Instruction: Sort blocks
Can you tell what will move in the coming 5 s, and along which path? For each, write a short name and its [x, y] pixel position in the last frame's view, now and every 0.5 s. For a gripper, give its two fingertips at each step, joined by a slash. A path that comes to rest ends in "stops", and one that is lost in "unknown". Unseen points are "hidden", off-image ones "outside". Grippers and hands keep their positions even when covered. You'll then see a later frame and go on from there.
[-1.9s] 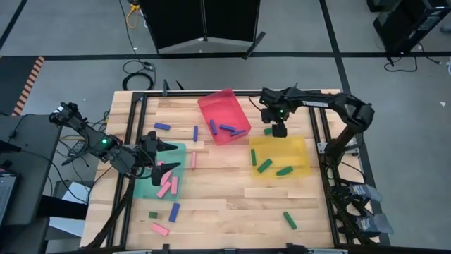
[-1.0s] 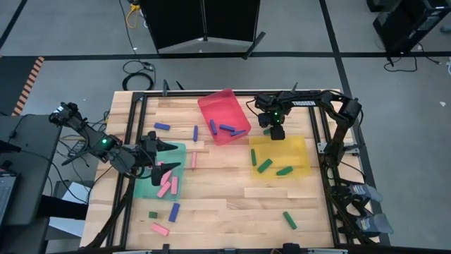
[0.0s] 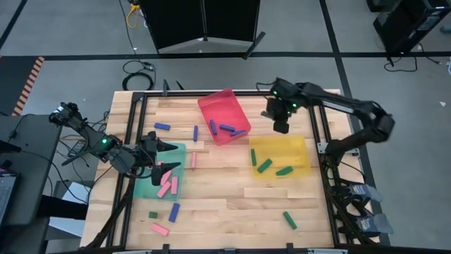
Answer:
blue block: [195, 133] [195, 133] [195, 133] [195, 133] hidden hidden hidden hidden hidden [218, 118] [218, 118]
robot's left gripper: [178, 148]/[181, 163] [178, 148]/[182, 163] [187, 149]/[194, 160] [176, 123]/[186, 129] [189, 127]/[199, 133] [191, 131]/[200, 137] [194, 133]/[196, 135] [200, 122]/[202, 123] [216, 112]/[220, 115] [205, 122]/[213, 132] [202, 157]/[207, 167]
robot's right gripper: [273, 121]/[273, 118] [281, 157]/[281, 154] [278, 164]/[280, 152] [259, 168]/[259, 153] [257, 168]/[257, 154] [255, 167]/[255, 153] [254, 167]/[255, 153] [254, 173]/[254, 160] [256, 183]/[255, 170] [268, 206]/[267, 192] [283, 230]/[283, 217]

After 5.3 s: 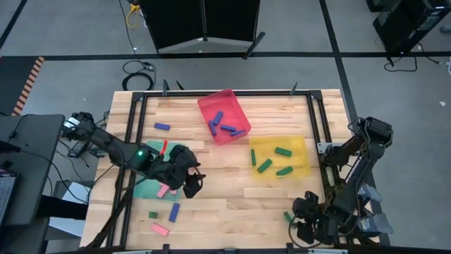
green block: [290, 220] hidden hidden hidden hidden [267, 165] [270, 157] [273, 158] stops
robot's left gripper: [201, 164]/[206, 175] [200, 167]/[205, 179] [200, 168]/[204, 179] [196, 175]/[200, 188] [188, 183]/[190, 196] [177, 205]/[178, 219] [170, 218]/[171, 231] [144, 227]/[149, 238] [147, 212]/[156, 218] stops
robot's right gripper: [292, 226]/[295, 214] [288, 226]/[294, 212] [288, 224]/[295, 213] [287, 220]/[289, 217] [276, 183]/[278, 180] [275, 155]/[277, 153] [269, 154]/[278, 146] [255, 160]/[262, 149] [255, 164]/[261, 153] stops

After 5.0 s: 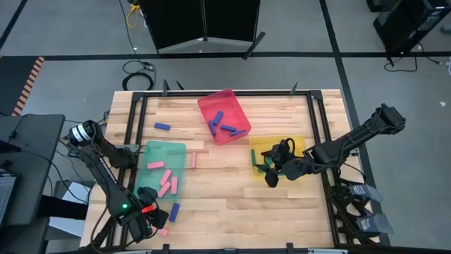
green block: hidden hidden hidden hidden hidden [166, 207] [199, 182] [234, 166] [254, 166] [266, 166] [266, 166]
robot's left gripper: [148, 211]/[158, 216] [149, 212]/[158, 216] [151, 214]/[156, 218] [151, 214]/[156, 217] [152, 215]/[155, 217] [153, 218]/[155, 220] [198, 183]/[200, 185] [247, 158]/[248, 160] [262, 156]/[265, 161] [233, 141]/[237, 149] [196, 137]/[199, 144]
robot's right gripper: [256, 165]/[261, 154] [256, 165]/[261, 154] [256, 164]/[261, 154] [256, 164]/[261, 154] [256, 164]/[261, 154] [256, 164]/[261, 154] [259, 167]/[261, 154] [264, 166]/[265, 152] [263, 166]/[264, 152] [253, 168]/[255, 155] [214, 178]/[215, 164]

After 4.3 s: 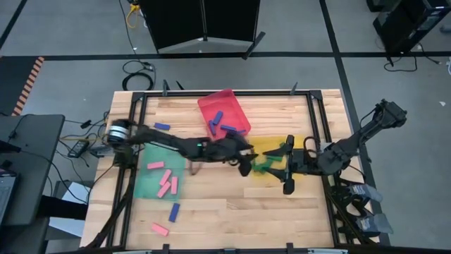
robot's left gripper: [253, 147]/[258, 155] [204, 139]/[207, 145] [193, 136]/[196, 143] [185, 129]/[189, 136] stops
robot's right gripper: [262, 167]/[263, 153] [229, 172]/[231, 160] [204, 175]/[205, 160] [195, 171]/[194, 157] [197, 171]/[193, 157] [197, 175]/[191, 163] [196, 170]/[189, 158] [197, 162]/[190, 150] [196, 162]/[190, 150] [197, 165]/[191, 155] [196, 165]/[193, 159]

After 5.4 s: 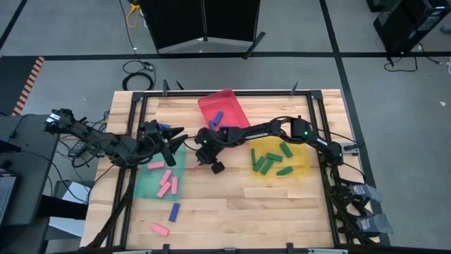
pink block: [197, 164] [188, 168] [176, 167] [177, 168] stops
robot's left gripper: [184, 128]/[188, 135] [184, 126]/[187, 133] [183, 125]/[186, 132] [185, 129]/[187, 137] [180, 128]/[184, 134] [171, 123]/[177, 126] [167, 119]/[171, 123] [161, 116]/[164, 123] [163, 120]/[165, 129] [159, 125]/[160, 133] [158, 126]/[159, 130]
robot's right gripper: [199, 166]/[198, 163] [187, 167]/[186, 165] [172, 170]/[171, 167] [171, 170]/[169, 158] [203, 141]/[205, 133] [233, 146]/[234, 136] [254, 153]/[254, 143] [255, 156]/[256, 147] [255, 154]/[256, 145] stops

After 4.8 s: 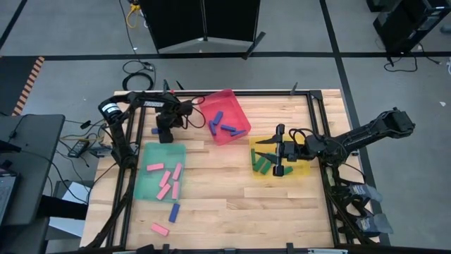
blue block: [159, 131] [184, 118] [210, 105] [225, 108] [228, 113] stops
robot's left gripper: [159, 127]/[159, 132] [161, 115]/[162, 119] [214, 100]/[216, 104] [216, 100]/[224, 111] [189, 111]/[196, 122] [179, 135]/[185, 145] [176, 149]/[181, 159] [176, 157]/[180, 168] [160, 192]/[162, 202] [142, 239]/[143, 246] [148, 233]/[149, 241]
robot's right gripper: [255, 152]/[255, 142] [255, 152]/[255, 142] [256, 150]/[257, 140] [257, 153]/[257, 143] [235, 167]/[235, 157] [200, 212]/[196, 199] [183, 235]/[176, 223] [176, 228]/[171, 216] [177, 239]/[171, 227] [178, 245]/[173, 232] [175, 244]/[170, 231]

